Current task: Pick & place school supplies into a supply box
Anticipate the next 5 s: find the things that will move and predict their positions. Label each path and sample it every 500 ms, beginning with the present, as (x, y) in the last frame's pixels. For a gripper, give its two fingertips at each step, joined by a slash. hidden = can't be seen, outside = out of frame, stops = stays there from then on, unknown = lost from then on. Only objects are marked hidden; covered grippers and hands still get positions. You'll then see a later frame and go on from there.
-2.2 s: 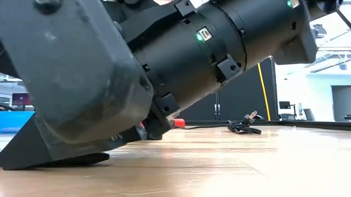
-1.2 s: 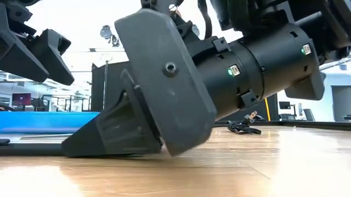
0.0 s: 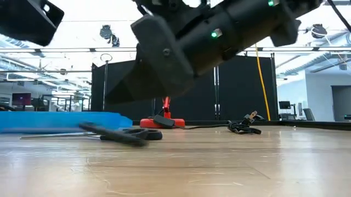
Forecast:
black pen: (114, 135) (100, 137) (98, 138) (98, 138) (100, 138) (77, 138) (72, 129) (74, 123) (75, 137) (75, 137) hidden
robot's left gripper: (50, 34)/outside outside outside (15, 6)/outside (16, 8)/outside (16, 9)/outside (16, 15)/outside (12, 13)/outside outside outside outside
robot's right gripper: (103, 91)/(104, 91) (95, 85)/(95, 86) (82, 98)/(99, 105) (88, 146)/(115, 143) (116, 163)/(129, 158) (124, 169)/(126, 168) (107, 137)/(109, 136) (100, 90)/(101, 90) (86, 79)/(87, 79) (36, 87)/(74, 98) (45, 131)/(83, 127)

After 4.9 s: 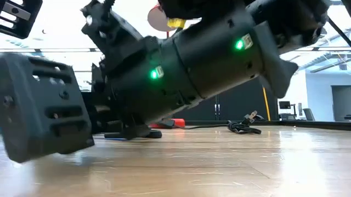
black pen: hidden (75, 139) hidden hidden (70, 127) (72, 112) (75, 99) (76, 97) (93, 109) hidden hidden
black-handled scissors: (96, 135) (95, 134) (89, 134) (87, 133) stops
robot's right gripper: (36, 126)/(79, 121) (62, 146)/(89, 140) (88, 159)/(97, 156) (89, 158)/(92, 157) (81, 135)/(84, 134) (81, 113)/(83, 112) (86, 91)/(87, 90) (91, 92)/(92, 92) (90, 93)/(94, 92) (82, 86)/(93, 83) (96, 55)/(106, 49)

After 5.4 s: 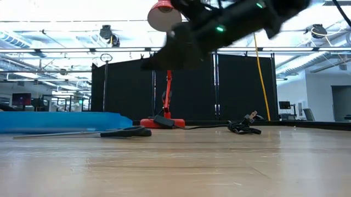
black-handled scissors: (87, 132) (87, 132) (87, 132) (87, 132) (87, 132) (87, 132) (78, 125) (73, 120) (82, 132) (79, 124) (87, 102)
robot's right gripper: (137, 61)/(144, 59) (157, 79)/(159, 82) (155, 78)/(158, 83) (135, 92)/(143, 95) (130, 99)/(139, 103) (131, 106)/(140, 110) (127, 121)/(136, 124) (129, 131)/(136, 132) (132, 134)/(133, 134) (127, 121)/(128, 121) (125, 81)/(125, 81)

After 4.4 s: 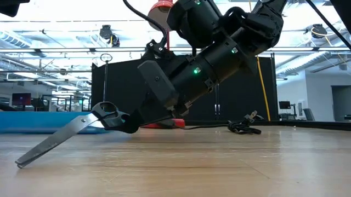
black-handled scissors: (77, 128) (86, 107) (94, 85) (103, 63) (80, 62) (62, 78) (63, 82) (63, 90) (64, 91) (73, 107) (76, 115)
robot's right gripper: (127, 123)/(128, 123) (123, 92)/(124, 92) (130, 44)/(130, 44) (137, 45)/(137, 45) (124, 54)/(124, 54) (108, 67)/(108, 67) (108, 73)/(108, 73) (109, 79)/(110, 79) (108, 80)/(109, 80) (104, 84)/(107, 84) (100, 82)/(106, 81)

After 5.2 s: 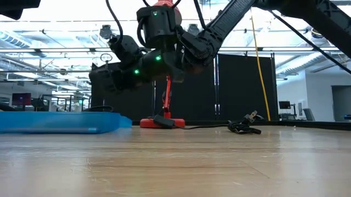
robot's left gripper: outside outside outside outside outside outside outside outside (38, 10)/(37, 9) (43, 22)/(43, 22) (58, 47)/(56, 46)
robot's right gripper: (103, 82)/(109, 81) (126, 65)/(132, 61) (109, 49)/(109, 49) (64, 52)/(64, 52) (122, 0)/(122, 0) outside outside outside (294, 11)/(294, 11) (295, 18)/(295, 18) (287, 25)/(287, 25)

